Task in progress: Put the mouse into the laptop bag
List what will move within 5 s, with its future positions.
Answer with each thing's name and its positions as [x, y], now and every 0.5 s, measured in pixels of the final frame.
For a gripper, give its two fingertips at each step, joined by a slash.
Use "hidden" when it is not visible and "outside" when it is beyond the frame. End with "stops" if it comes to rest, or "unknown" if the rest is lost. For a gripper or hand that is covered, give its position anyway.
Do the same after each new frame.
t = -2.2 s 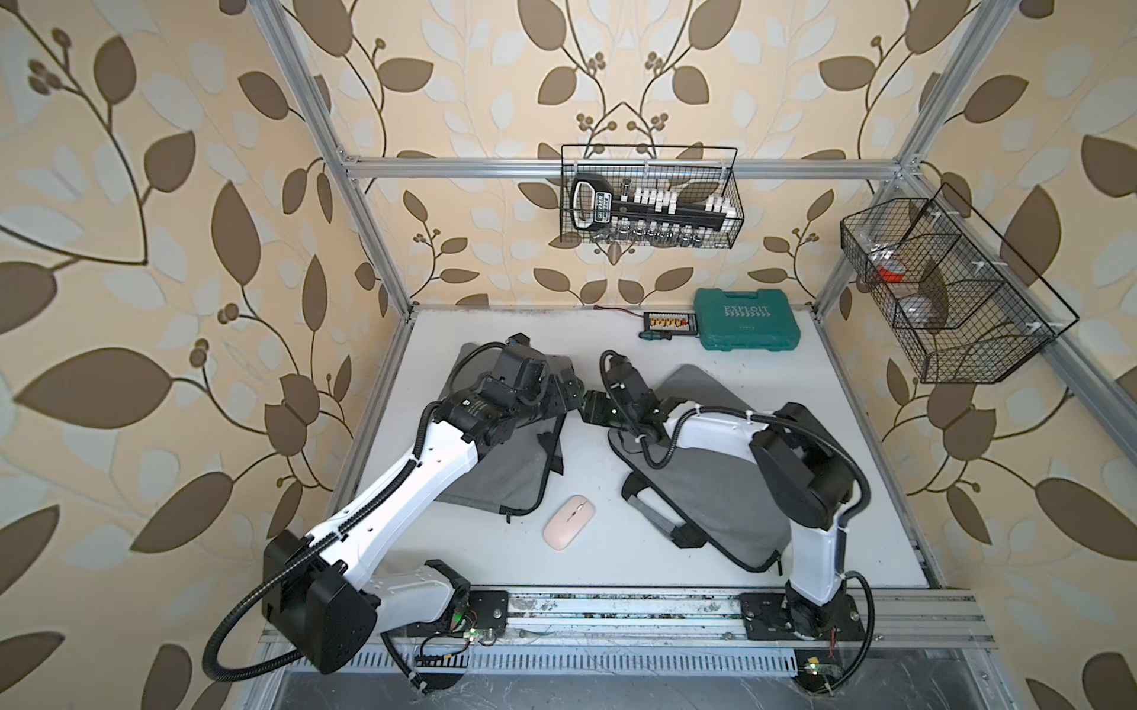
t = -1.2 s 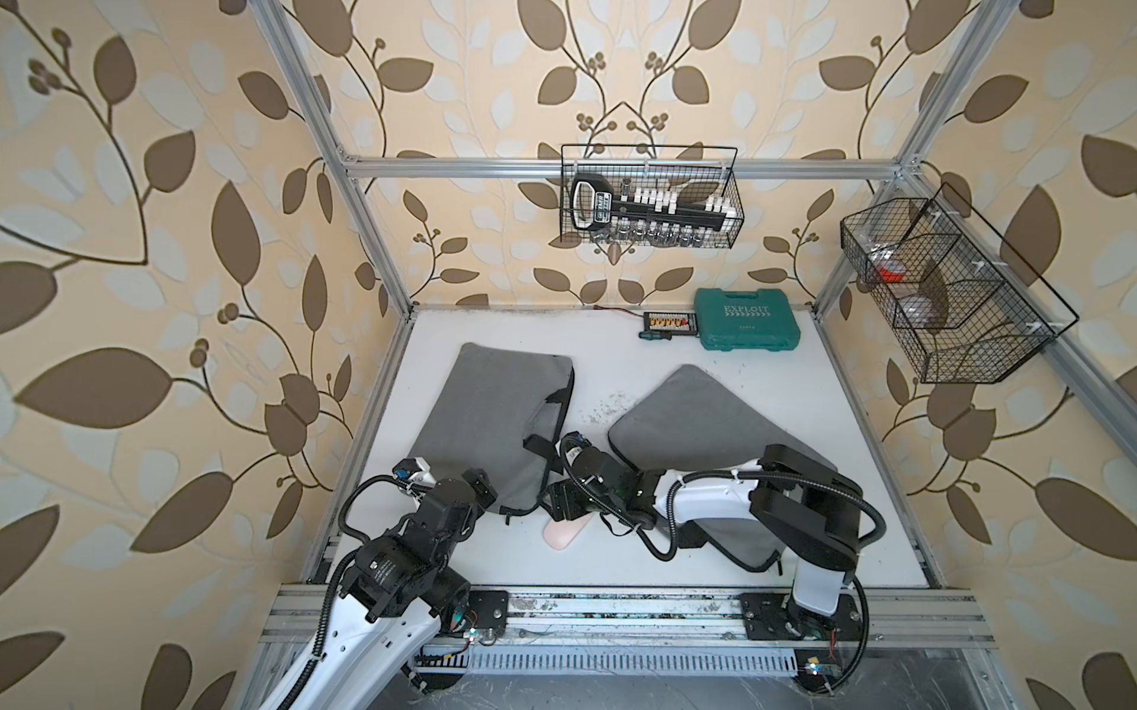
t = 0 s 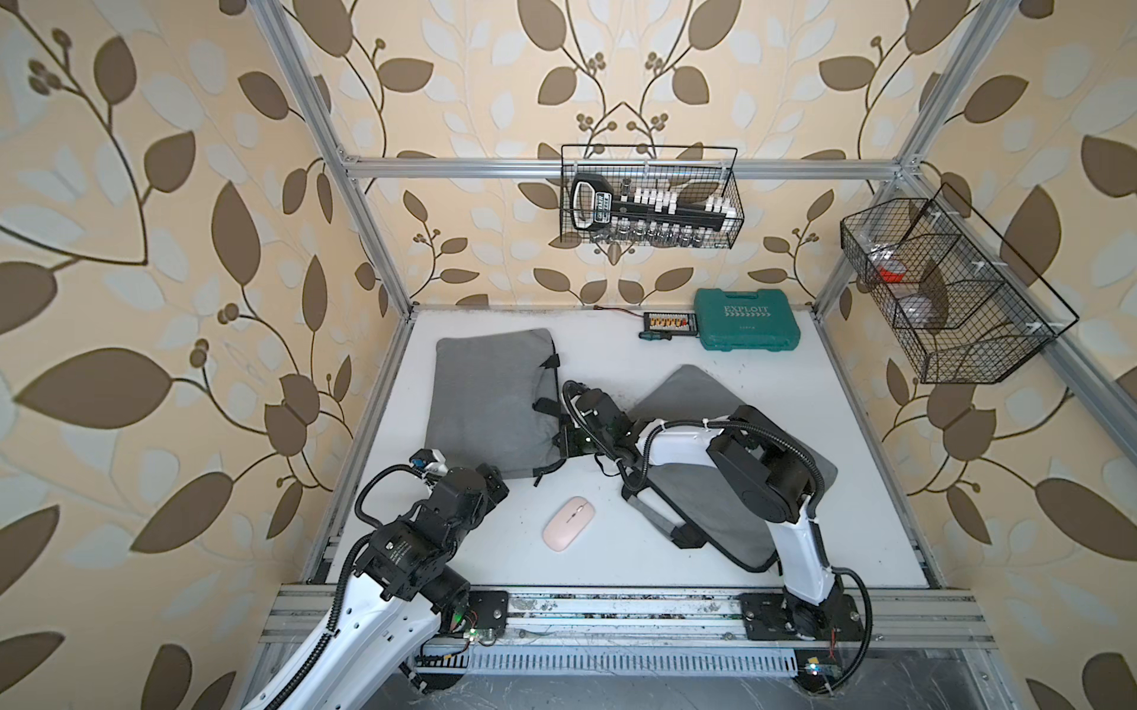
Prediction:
robot's left gripper: [458, 502]/[497, 472] [461, 499]/[499, 468] [445, 509]/[482, 473] [430, 520]/[467, 482] [433, 520]/[470, 482] [439, 517]/[477, 480] [478, 505]/[510, 470] [503, 502]/[529, 467] [500, 500]/[518, 476] [500, 491]/[504, 486] [491, 484]/[495, 479]
robot's right gripper: [555, 439]/[556, 439] [563, 441]/[584, 438] [544, 488]/[568, 480] [532, 490]/[560, 480] [533, 479]/[551, 473] [545, 476]/[546, 476] [549, 493]/[550, 493] [545, 503]/[546, 502] [536, 517]/[538, 516] [542, 519]/[543, 518] [553, 508]/[555, 507]

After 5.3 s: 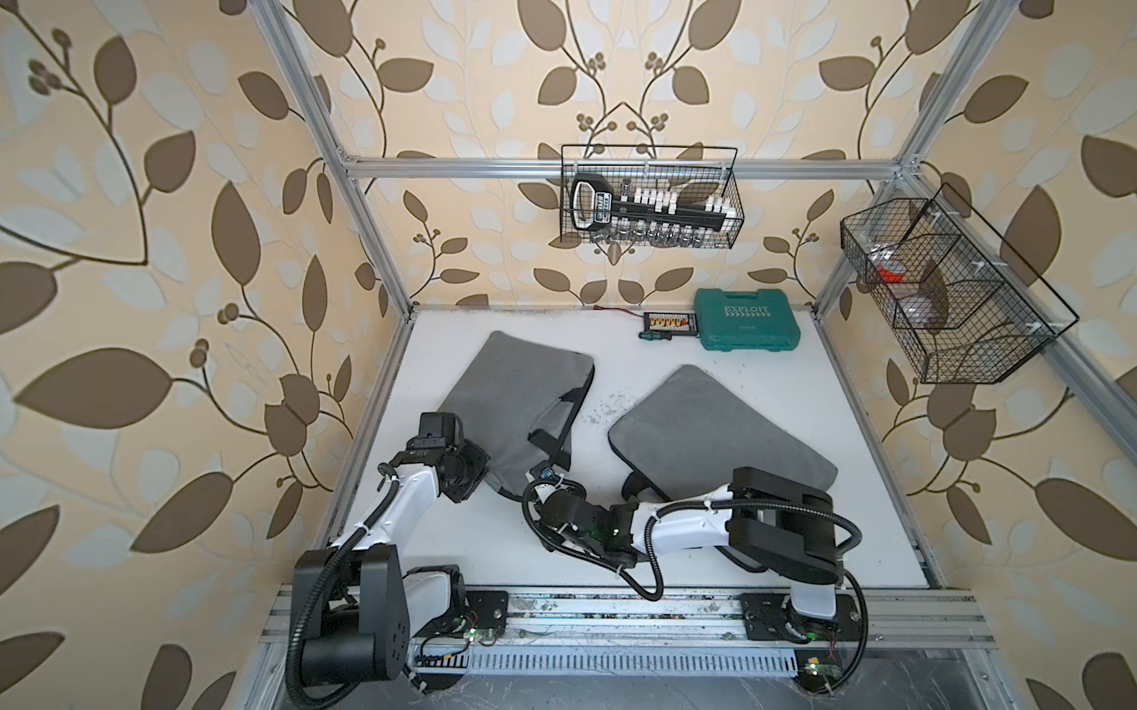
robot's left gripper: [481, 472]/[485, 467] [469, 491]/[489, 454] [489, 508]/[498, 480] [493, 495]/[495, 492] [493, 492]/[495, 488] [461, 498]/[462, 494] [446, 493]/[459, 449] [459, 485]/[485, 445] [433, 480]/[457, 436] [485, 516]/[498, 469] [493, 499]/[498, 480]
robot's right gripper: [535, 508]/[536, 507] [514, 496]/[515, 495] [503, 510]/[505, 509] [523, 502]/[525, 501] [567, 457]/[569, 457] [613, 429]/[614, 429] [607, 437]/[608, 437] [573, 459]/[574, 459] [584, 444]/[585, 444] [565, 455]/[566, 455] [564, 459]/[565, 458]

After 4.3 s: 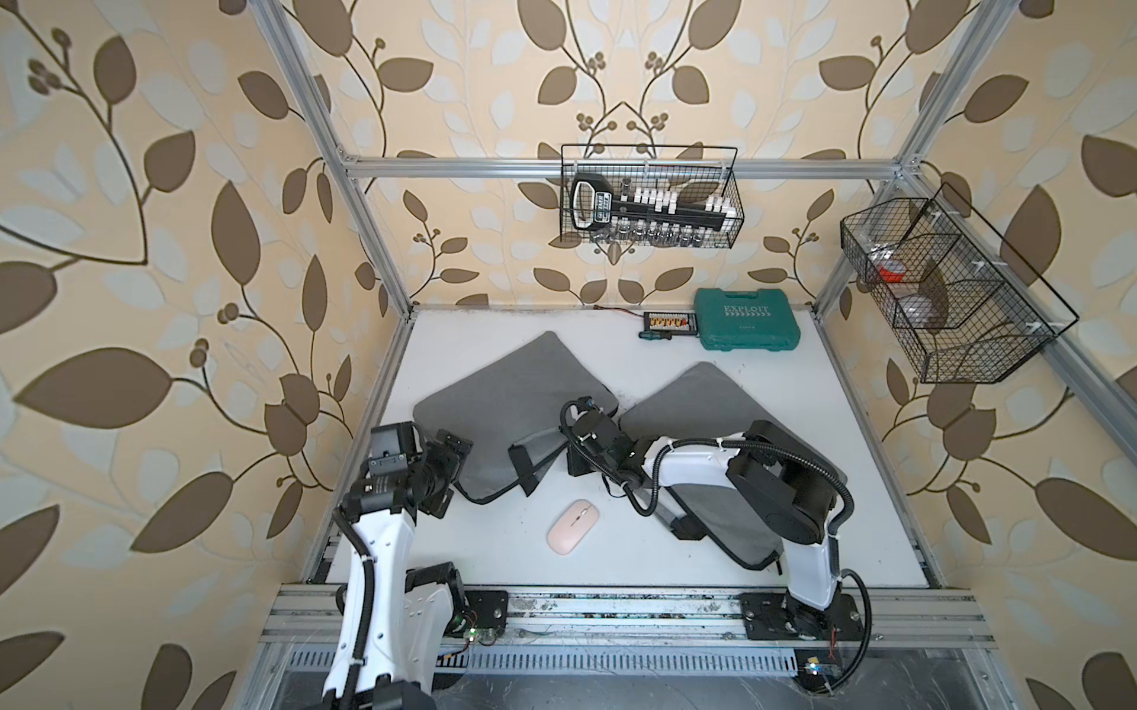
robot's left gripper: [454, 490]/[472, 444] [494, 519]/[503, 474] [480, 480]/[481, 477] [445, 439]/[453, 417] [464, 462]/[484, 420] [508, 481]/[526, 445] [517, 466]/[519, 462] [502, 453]/[504, 450] [488, 467]/[507, 432] [503, 492]/[516, 467] [506, 479]/[507, 477]
robot's right gripper: [569, 451]/[570, 451] [563, 457]/[565, 456] [564, 461]/[566, 461] [570, 466]/[571, 465] [554, 476]/[555, 475] [533, 487]/[535, 486] [538, 494]/[539, 493] [564, 493]/[565, 492] [550, 484]/[551, 483] [531, 492]/[532, 491] [538, 490]/[539, 489]

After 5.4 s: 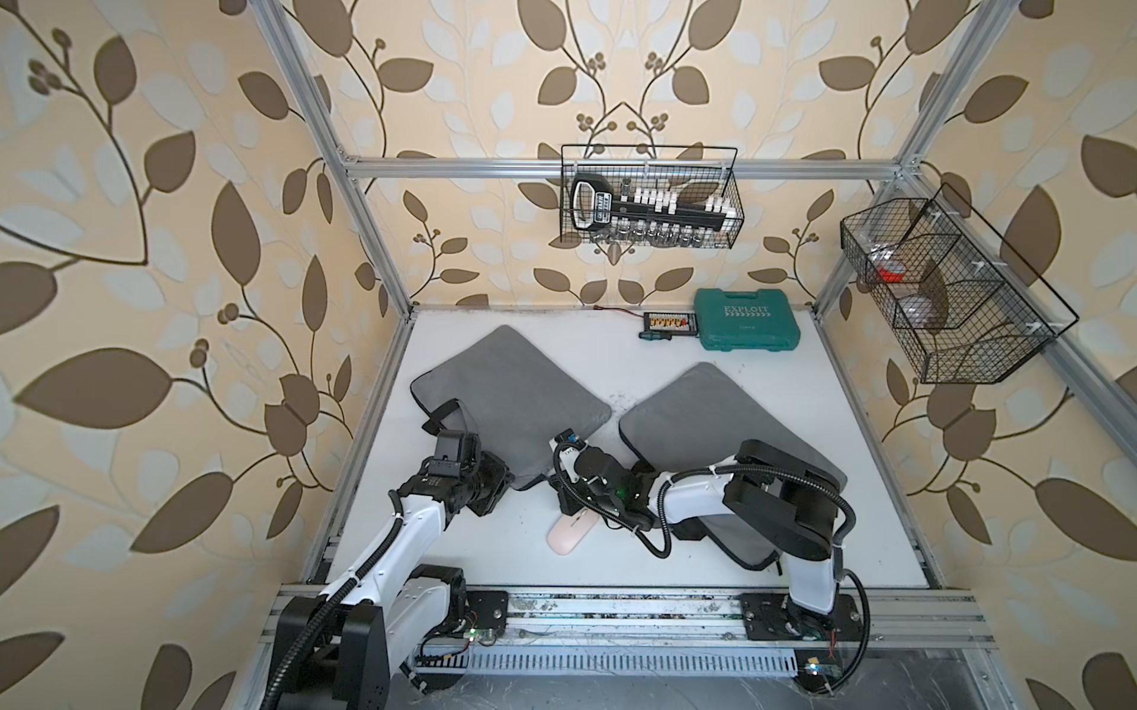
grey laptop bag with black handles: [510, 401] [504, 398] [502, 378] [501, 368] stops
grey laptop bag with black handles: [728, 461] [728, 461] [728, 461] [728, 461] [728, 461] [728, 461] [724, 456] [717, 447] [679, 423] [666, 412] [666, 412]
robot's left gripper: [509, 479]/[510, 477] [481, 477]/[482, 474] [469, 443]/[470, 441] [462, 455]/[481, 426] [514, 460]/[544, 429] [592, 448]/[628, 431] [632, 430]/[642, 426] [621, 406]/[623, 405] [596, 379]/[598, 378] [580, 368]/[596, 360] [547, 400]/[583, 378]
robot's right gripper: [551, 479]/[552, 478] [597, 434]/[626, 427] [617, 439]/[649, 433] [680, 435]/[719, 445] [728, 442]/[762, 469] [760, 456]/[785, 494] [738, 442]/[763, 473] [691, 453]/[722, 473] [693, 459]/[727, 479] [665, 482]/[703, 495] [658, 501]/[680, 503]

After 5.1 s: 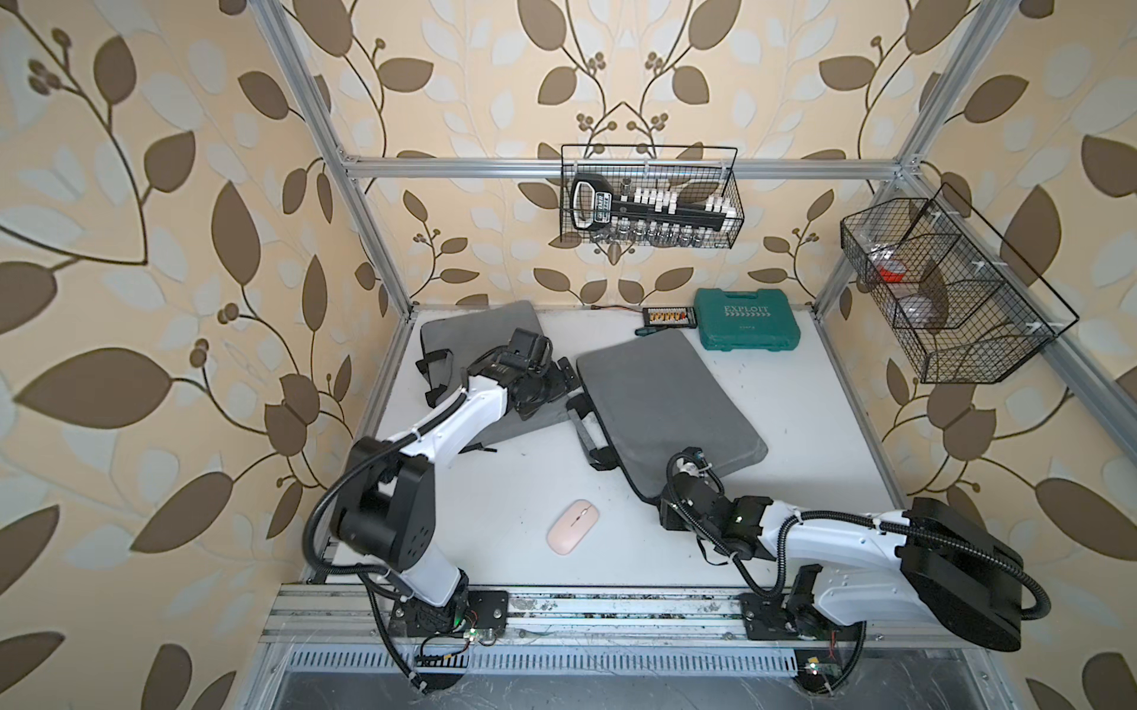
grey laptop bag with black handles: [666, 412] [666, 412] [666, 412] [666, 412] [666, 412] [670, 412] [675, 412] [683, 410] [696, 415] stops
robot's left gripper: [542, 403]/[578, 380] [531, 417]/[566, 393] [532, 419]/[567, 395] [543, 421]/[576, 396] [594, 456]/[627, 437] [622, 453]/[626, 451] [614, 458]/[641, 445] [581, 415]/[623, 404] [574, 418]/[610, 402] [605, 423]/[622, 414] [615, 418]/[618, 417]
robot's right gripper: [658, 501]/[679, 503] [663, 503]/[680, 504] [670, 507]/[682, 508] [675, 509]/[676, 509] [678, 512]/[680, 513] [665, 518]/[666, 518] [661, 514]/[662, 515] [707, 506]/[708, 507] [752, 507]/[753, 509] [758, 510]/[759, 512] [735, 512]/[736, 513]

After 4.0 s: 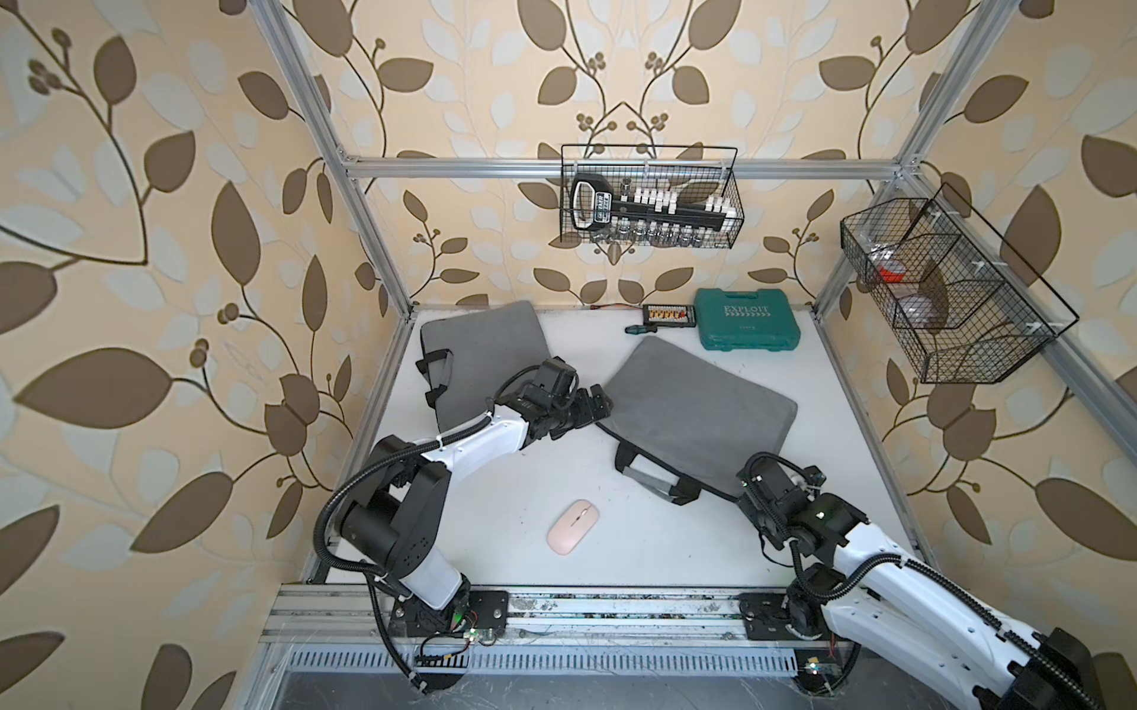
grey laptop bag with black handles: [696, 415] [695, 417] [693, 419] [692, 421] [694, 422] [690, 421] [690, 422] [729, 446] [733, 445] [706, 438] [695, 438]
robot's left gripper: [576, 420]/[611, 404] [607, 422]/[620, 416] [615, 419]/[618, 418] [622, 455]/[625, 454] [623, 455]/[626, 454] [620, 454]/[640, 447] [616, 462]/[654, 452] [604, 455]/[642, 444] [638, 444]/[664, 436] [628, 427]/[633, 425] [623, 444]/[627, 442]
robot's right gripper: [754, 507]/[756, 509] [757, 511]/[758, 512] [735, 512]/[736, 513] [763, 491]/[764, 493] [733, 494]/[734, 495] [731, 495]/[732, 496] [766, 484]/[767, 486] [820, 492]/[821, 494] [820, 480]/[821, 482] [766, 475]/[767, 477] [779, 471]/[780, 472]

